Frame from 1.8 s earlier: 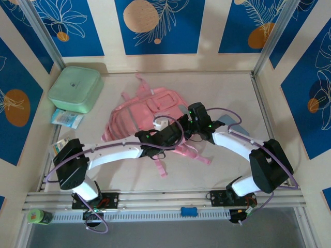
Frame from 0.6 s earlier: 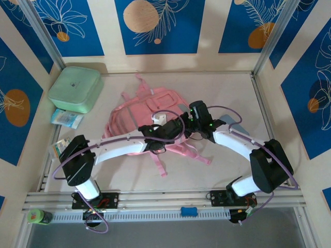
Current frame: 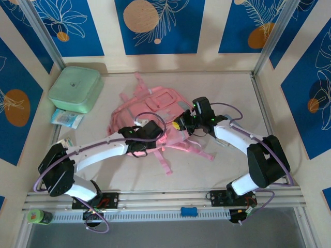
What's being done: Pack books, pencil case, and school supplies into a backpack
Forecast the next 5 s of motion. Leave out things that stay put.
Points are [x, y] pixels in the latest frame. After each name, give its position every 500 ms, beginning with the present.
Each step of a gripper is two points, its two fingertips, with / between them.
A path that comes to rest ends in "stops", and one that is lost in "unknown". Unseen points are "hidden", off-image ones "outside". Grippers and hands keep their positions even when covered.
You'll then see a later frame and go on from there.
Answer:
left gripper: [160, 135]/[161, 138] [185, 121]/[189, 130] [183, 119]/[189, 129] [184, 121]/[189, 129] [183, 124]/[185, 128] [168, 132]/[170, 135] [159, 137]/[160, 139] [160, 138]/[161, 140] [161, 138]/[162, 140] [161, 138]/[162, 140] [149, 139]/[150, 141]
right gripper: [173, 123]/[174, 126] [173, 123]/[174, 126] [173, 123]/[174, 126] [172, 123]/[174, 126] [173, 122]/[174, 125] [174, 116]/[175, 118] [175, 109]/[176, 111] [174, 103]/[176, 107] [173, 107]/[176, 113] [166, 123]/[169, 129] [171, 122]/[173, 125]

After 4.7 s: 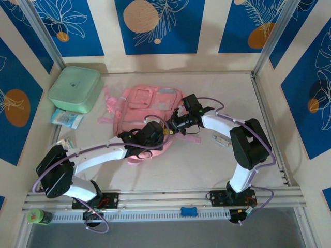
pink backpack: [149, 120] [156, 119] [157, 120] [158, 121] [158, 122] [155, 120] [152, 119] [149, 115] stops
left gripper: [161, 137]/[162, 139] [141, 139]/[142, 142] [140, 138]/[140, 141] [138, 137]/[139, 140] [137, 136]/[137, 139] [133, 135]/[134, 138] [130, 134]/[130, 136] [128, 131]/[129, 134] [127, 127]/[128, 130] [132, 125]/[132, 132] [152, 132]/[152, 140]
right gripper: [162, 130]/[164, 133] [177, 117]/[178, 119] [176, 118]/[177, 120] [174, 118]/[175, 120] [172, 118]/[173, 120] [167, 124]/[168, 126] [161, 131]/[163, 132] [161, 134]/[162, 135] [167, 129]/[169, 131] [177, 120]/[184, 125] [197, 120]/[207, 131]

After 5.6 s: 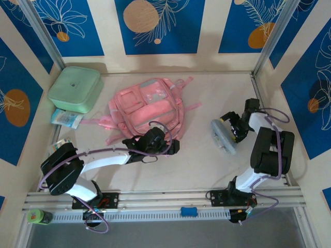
pink backpack: [149, 115] [149, 115] [149, 115] [149, 115] [149, 115] [149, 115] [153, 118] [157, 121] [160, 124] stops
blue-grey pencil case: [224, 136] [209, 138] [207, 138] [207, 136] [206, 133] [205, 130] [197, 129] [189, 128] [182, 127] [176, 127] [170, 125]
small clear stationery pack: [220, 143] [208, 147] hidden hidden hidden [206, 147] stops
left gripper: [176, 142]/[176, 150] [174, 140]/[174, 150] [170, 142]/[169, 152] [169, 141]/[167, 148] [167, 139]/[165, 144] [166, 138]/[164, 140] [167, 128]/[165, 130] [168, 119]/[166, 120] [169, 111]/[167, 112] stops
right gripper: [221, 119]/[233, 139] [208, 125]/[222, 143] [197, 132]/[217, 143] [196, 133]/[216, 141] [196, 134]/[214, 140] [195, 134]/[213, 138] [188, 134]/[206, 137] [181, 134]/[199, 137] [175, 134]/[192, 137] [175, 133]/[186, 137] [171, 128]/[176, 132]

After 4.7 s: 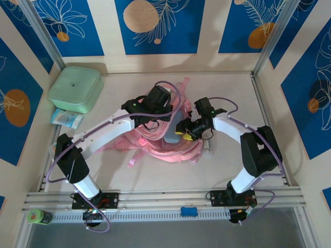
small clear stationery pack: [207, 146] [207, 146] [207, 146] [207, 146] [208, 146] [208, 146] [209, 146] [215, 144] [216, 144] hidden hidden
left gripper: [170, 112]/[168, 114] [170, 112]/[168, 114] [169, 116]/[167, 122] [151, 123]/[148, 131] [139, 128]/[137, 134] [140, 130]/[138, 134] [142, 132]/[141, 134] [146, 133]/[145, 136] stops
right gripper: [175, 133]/[184, 137] [170, 125]/[174, 129] [183, 123]/[189, 128] [179, 138]/[187, 143] [171, 147]/[180, 150] [172, 145]/[181, 148] [174, 139]/[184, 143] [178, 127]/[189, 131] [172, 136]/[180, 137] [156, 147]/[161, 149] [152, 147]/[155, 148]

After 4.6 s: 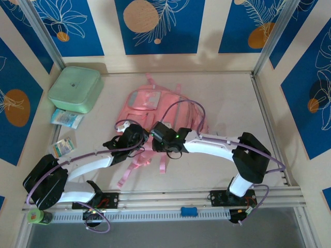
left gripper: [148, 135]/[147, 138] [147, 135]/[146, 138] [147, 135]/[146, 138] [148, 135]/[147, 137] [148, 134]/[147, 137] [147, 134]/[146, 137] [147, 134]/[146, 137] [145, 133]/[144, 135] [136, 117]/[134, 120] [140, 124]/[139, 127] [144, 131]/[143, 134]
right gripper: [154, 148]/[157, 150] [152, 146]/[155, 148] [151, 146]/[153, 147] [156, 147]/[158, 148] [159, 148]/[161, 149] [162, 148]/[164, 149] [163, 149]/[165, 150] [164, 150]/[167, 151] [162, 151]/[164, 152] [160, 151]/[162, 152] [158, 151]/[160, 152]

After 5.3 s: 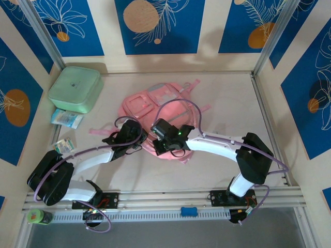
left gripper: [146, 135]/[145, 138] [143, 133]/[142, 136] [140, 131]/[139, 134] [141, 128]/[139, 133] [145, 125]/[142, 133] [147, 132]/[145, 136] [141, 132]/[140, 135] [134, 131]/[133, 133] [130, 129]/[129, 131] [129, 127]/[127, 131] [128, 125]/[126, 131]
right gripper: [156, 151]/[158, 152] [158, 152]/[160, 153] [161, 152]/[163, 153] [159, 151]/[161, 152] [155, 150]/[157, 151] [154, 150]/[156, 151] [159, 155]/[161, 156] [166, 157]/[168, 158] [177, 143]/[179, 144] [181, 134]/[184, 135] [180, 132]/[185, 134]

